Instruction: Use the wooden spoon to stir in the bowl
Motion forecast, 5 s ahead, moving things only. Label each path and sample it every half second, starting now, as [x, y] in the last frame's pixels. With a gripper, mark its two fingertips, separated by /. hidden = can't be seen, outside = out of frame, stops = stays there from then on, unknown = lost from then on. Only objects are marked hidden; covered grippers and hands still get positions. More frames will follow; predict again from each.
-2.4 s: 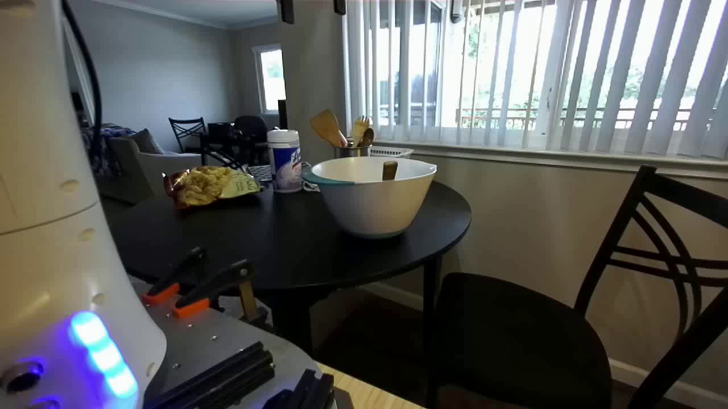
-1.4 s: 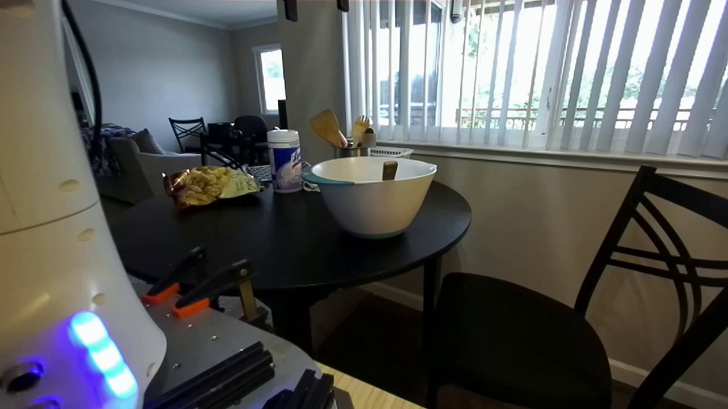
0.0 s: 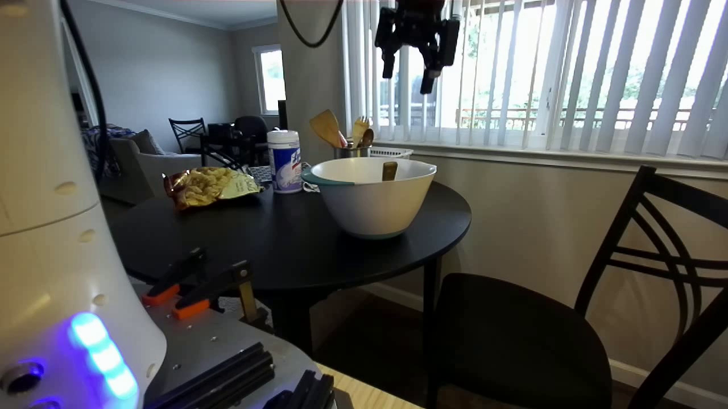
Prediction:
wooden spoon: [382, 195] [382, 195] [382, 195] [382, 195] [382, 195] [382, 195] [384, 190] [383, 179] [379, 155] [378, 136] [379, 124]
gripper: [424, 93]/[388, 80] [415, 140]/[393, 115] [422, 168]/[406, 139] [397, 182]/[384, 152] [391, 189]/[379, 159] [394, 179]/[385, 162] [391, 169]/[387, 164] [382, 149]/[380, 145] [375, 117]/[372, 115] [349, 65]/[346, 66] [361, 53]/[357, 55]

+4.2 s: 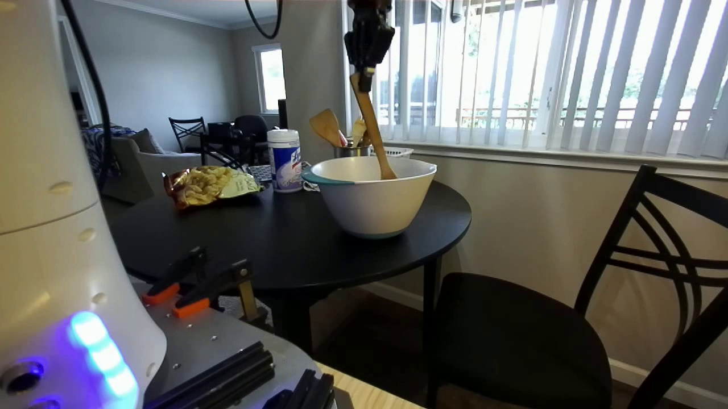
wooden spoon: [377, 143] [378, 131] [381, 122] [387, 136] [373, 148] [357, 154] [342, 159] [333, 161] [346, 155] [378, 145] [378, 152]
gripper: [365, 93]/[362, 93] [348, 54]/[345, 56] [372, 60]/[368, 61] [384, 77]/[380, 78] [366, 90]/[362, 92] [346, 97]/[341, 98] [335, 105]/[330, 106] [325, 107]/[320, 107] [340, 94]/[335, 95] [370, 84]/[366, 85] [388, 89]/[383, 90]

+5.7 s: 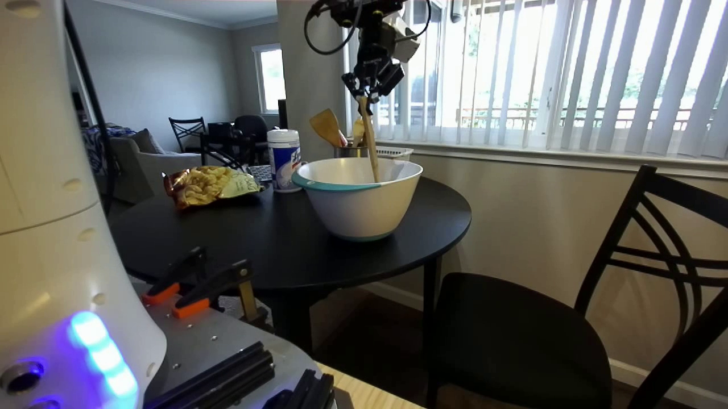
wooden spoon: [374, 165] [354, 166] [334, 168] [330, 166] [331, 165] [332, 166] [335, 168] [343, 169] [369, 161] [381, 159] [376, 157]
gripper: [369, 113]/[364, 114] [350, 120]/[345, 121] [329, 119]/[324, 119] [326, 117]/[321, 118] [328, 117]/[324, 117] [328, 118]/[323, 119] [335, 121]/[331, 122] [346, 121]/[342, 121] [368, 108]/[365, 109] [384, 110]/[380, 111] [382, 109]/[379, 110]

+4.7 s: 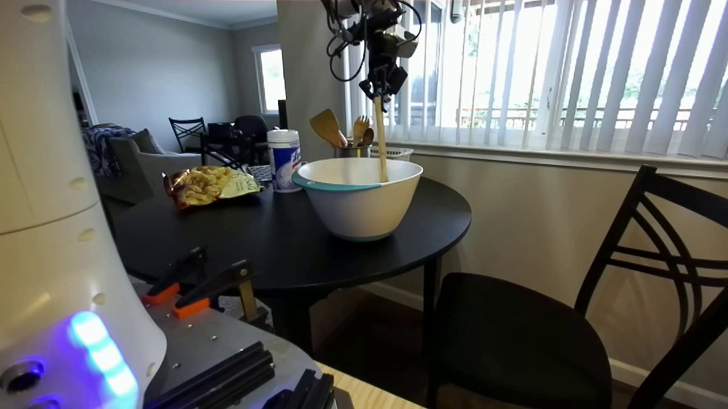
wooden spoon: [382, 160] [373, 156] [365, 151] [355, 152] [345, 158] [332, 162] [339, 166] [375, 167] [386, 164] [366, 167] [348, 169]
gripper: [384, 111]/[381, 112] [377, 105]/[373, 106] [367, 97]/[363, 99] [358, 99]/[354, 101] [349, 106]/[345, 107] [335, 113]/[331, 113] [340, 115]/[336, 115] [374, 116]/[370, 117] [387, 114]/[383, 116] [373, 118]/[369, 119] [349, 121]/[345, 122]

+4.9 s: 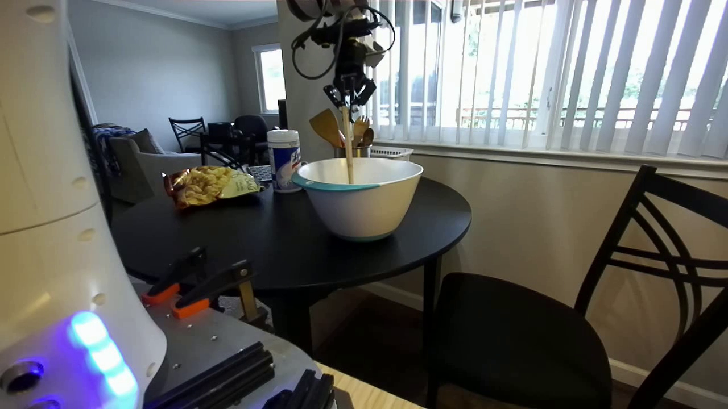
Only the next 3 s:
wooden spoon: [349, 169] [339, 169] [347, 166] [384, 153] [387, 153] [369, 169] [338, 194]
gripper: [352, 122]/[348, 122] [341, 121]/[337, 122] [349, 121]/[345, 122] [382, 99]/[379, 101] [389, 96]/[384, 98] [377, 108]/[372, 109] [353, 121]/[349, 121]

